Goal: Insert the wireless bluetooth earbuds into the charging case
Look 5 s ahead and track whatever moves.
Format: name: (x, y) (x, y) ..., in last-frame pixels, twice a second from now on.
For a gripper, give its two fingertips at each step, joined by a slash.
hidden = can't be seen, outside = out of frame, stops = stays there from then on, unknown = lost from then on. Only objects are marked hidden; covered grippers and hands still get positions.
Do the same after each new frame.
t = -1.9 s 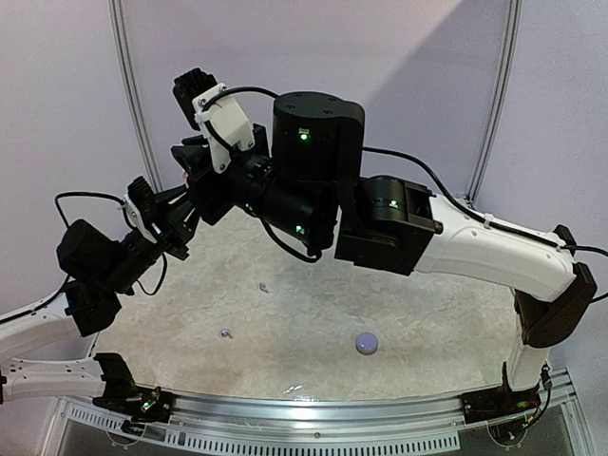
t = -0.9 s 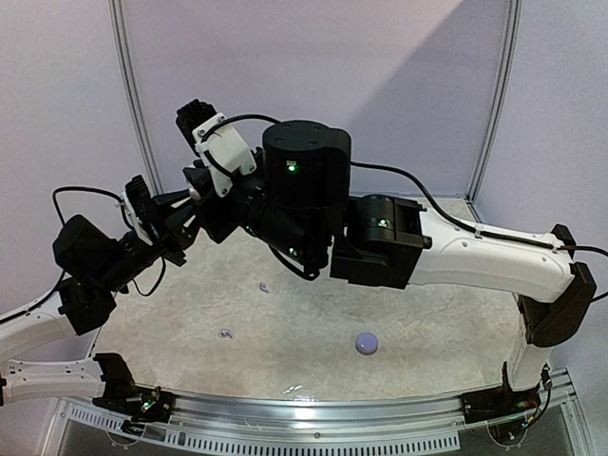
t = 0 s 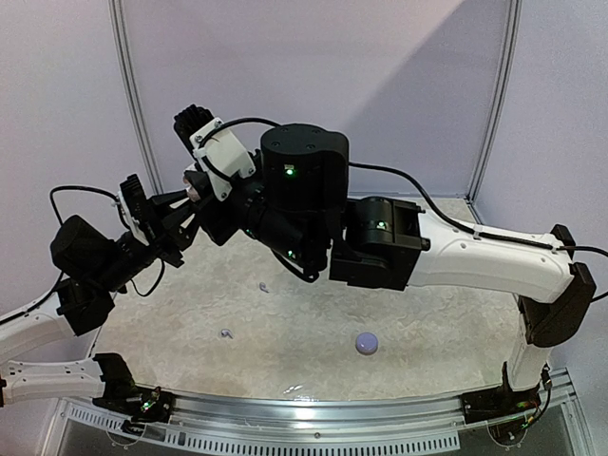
robot's right gripper: (189, 175)/(195, 170) (195, 180)/(202, 174) (201, 177)/(208, 172) (197, 172)/(204, 167) (196, 173)/(203, 168) (196, 172)/(203, 167) (196, 173)/(203, 168) (195, 176)/(203, 169) (193, 181)/(203, 173) (191, 176)/(198, 171) (184, 176)/(194, 168)

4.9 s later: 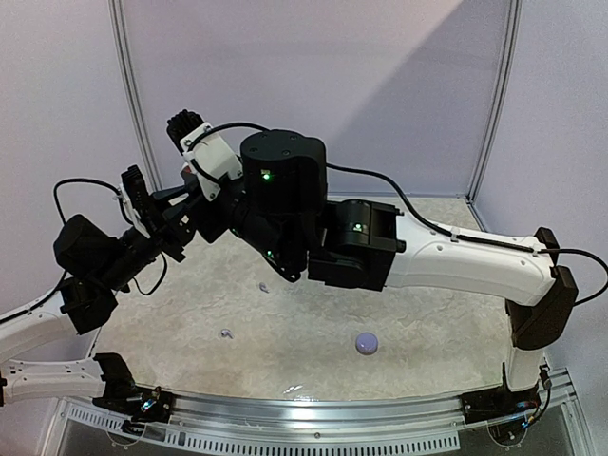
pink charging case: (198, 180) (198, 181) (196, 179) hidden (196, 179) (197, 183) (201, 190) (203, 194) (204, 195) (205, 196) (215, 211)
robot's left gripper: (204, 184)/(210, 192) (206, 188)/(211, 195) (203, 188)/(207, 195) (201, 188)/(205, 195) (200, 188)/(205, 195) (202, 193)/(205, 202) (208, 197)/(211, 207) (210, 200)/(212, 210) (210, 201)/(213, 211) (211, 204)/(213, 215) (215, 210)/(219, 222)
robot's right gripper: (186, 175)/(196, 168) (182, 180)/(196, 169) (177, 178)/(198, 161) (160, 171)/(195, 142) (191, 144)/(191, 144) (202, 202)/(202, 202) (196, 210)/(196, 210) (198, 225)/(198, 225) (192, 212)/(192, 212) (192, 205)/(192, 205) (181, 166)/(181, 166)

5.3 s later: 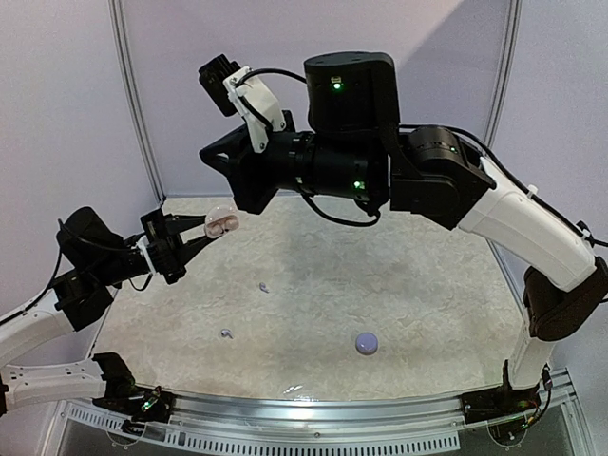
pink charging case: (221, 221) (223, 237) (228, 236) (240, 197) (239, 191) (238, 186) (239, 185) (299, 201) (372, 262) (379, 284) (382, 283)
robot's left gripper: (219, 217)/(223, 229) (224, 223)/(228, 234) (228, 231)/(231, 244) (243, 203)/(242, 211) (246, 191)/(244, 199) (244, 192)/(241, 200) (246, 193)/(243, 200) (245, 184)/(257, 201) (229, 202)/(251, 214) stops
robot's right gripper: (202, 157)/(202, 157) (208, 235)/(208, 235) (221, 230)/(259, 191) (233, 213)/(266, 167) (235, 192)/(250, 173) (236, 185)/(241, 178) (235, 190)/(240, 183) (285, 198)/(291, 194) (378, 261)/(383, 263) (376, 279)/(383, 282) (379, 273)/(399, 278)

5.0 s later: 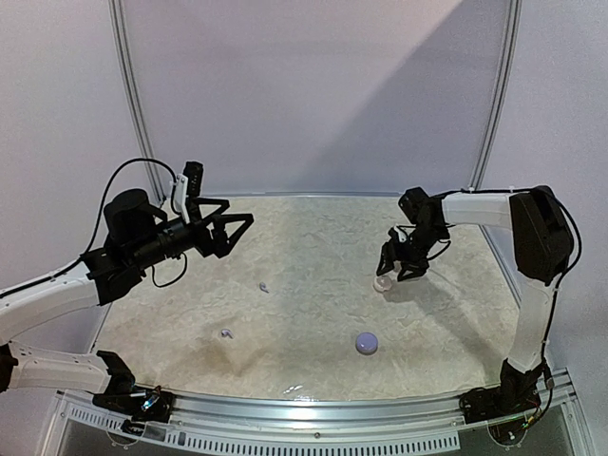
purple charging case: (367, 343) (367, 343) (367, 343) (365, 344) (359, 338) hidden hidden (255, 205) (251, 207) hidden (219, 165)
robot's left gripper: (228, 203)/(251, 217) (225, 204)/(249, 219) (224, 206)/(247, 221) (221, 206)/(243, 222) (220, 206)/(243, 221) (238, 204)/(245, 226) (244, 190)/(240, 215) (246, 199)/(249, 217) (251, 214)/(251, 216) (233, 187)/(233, 192) (218, 165)/(217, 171)
robot's right gripper: (379, 273)/(399, 278) (365, 279)/(400, 272) (339, 335)/(378, 332) (348, 346)/(378, 346) (348, 346)/(369, 344) (301, 252)/(321, 237) (264, 215)/(278, 187) (249, 225)/(257, 196) (246, 226)/(251, 196) (248, 234)/(277, 178) (243, 178)/(263, 162)

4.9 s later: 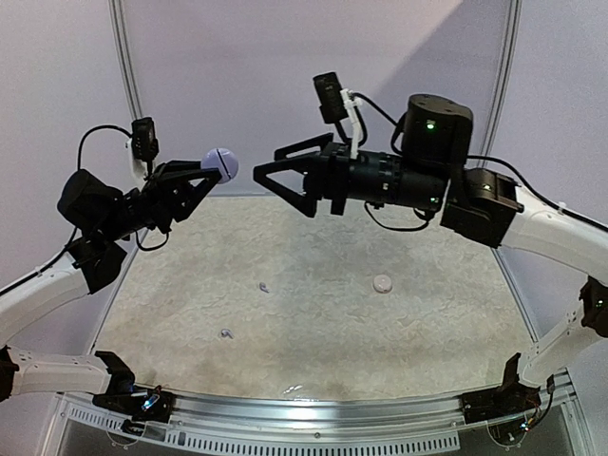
purple charging case: (219, 165) (216, 163) (216, 163) (215, 163) (223, 187) (232, 217) (236, 244) stops
robot's left gripper: (220, 167)/(218, 172) (217, 163)/(215, 169) (217, 164)/(215, 170) (216, 165)/(213, 170) (226, 167)/(218, 194) (236, 223)/(229, 250) (238, 242)/(232, 256) (239, 243)/(231, 260) (239, 245)/(232, 260) (238, 245)/(234, 255) (238, 242)/(235, 253)
robot's right gripper: (256, 174)/(276, 156) (221, 180)/(233, 174) (215, 177)/(224, 172) (219, 170)/(222, 168) (224, 188)/(228, 185) (245, 214)/(249, 207) (242, 251)/(246, 242) (242, 249)/(245, 240) (242, 248)/(245, 239) (240, 248)/(245, 236) (241, 245)/(251, 227)

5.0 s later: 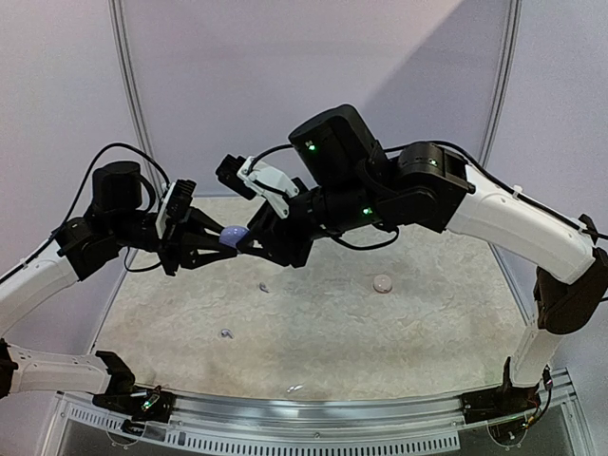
purple charging case: (235, 240) (237, 238) (219, 227) (201, 215) (194, 210) stops
robot's left gripper: (238, 243)/(235, 254) (237, 246)/(234, 256) (235, 242)/(233, 251) (199, 215)/(202, 219) (194, 216)/(197, 220) (195, 219)/(198, 222) stops
robot's right gripper: (241, 245)/(252, 227) (249, 228)/(262, 211) (241, 196)/(264, 172) (231, 219)/(268, 205) (231, 264)/(256, 255) (245, 274)/(269, 268) (253, 288)/(273, 283) (263, 288)/(269, 286) (265, 291)/(269, 290) (286, 323)/(289, 322) (304, 345)/(307, 344)

